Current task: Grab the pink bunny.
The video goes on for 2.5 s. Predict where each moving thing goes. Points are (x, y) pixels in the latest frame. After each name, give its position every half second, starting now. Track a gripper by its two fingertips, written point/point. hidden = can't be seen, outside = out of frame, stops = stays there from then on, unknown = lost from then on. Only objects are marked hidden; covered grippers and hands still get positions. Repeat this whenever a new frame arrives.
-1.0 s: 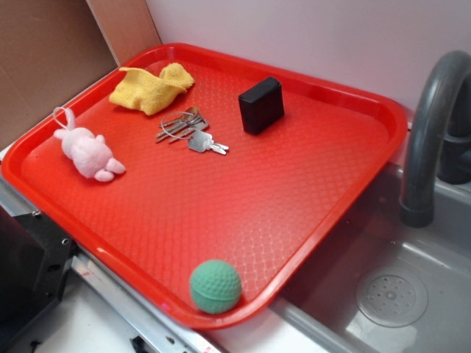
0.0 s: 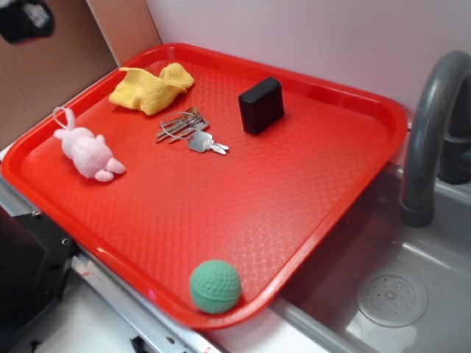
pink plush bunny: (88, 152) (88, 152) (88, 152) (89, 151) (86, 125) (79, 61)
robot's right gripper: outside/(43, 21) (36, 110)/(92, 80) (61, 143)/(110, 116) (69, 164)/(115, 141) (74, 164)/(108, 147) (86, 69)/(122, 55)

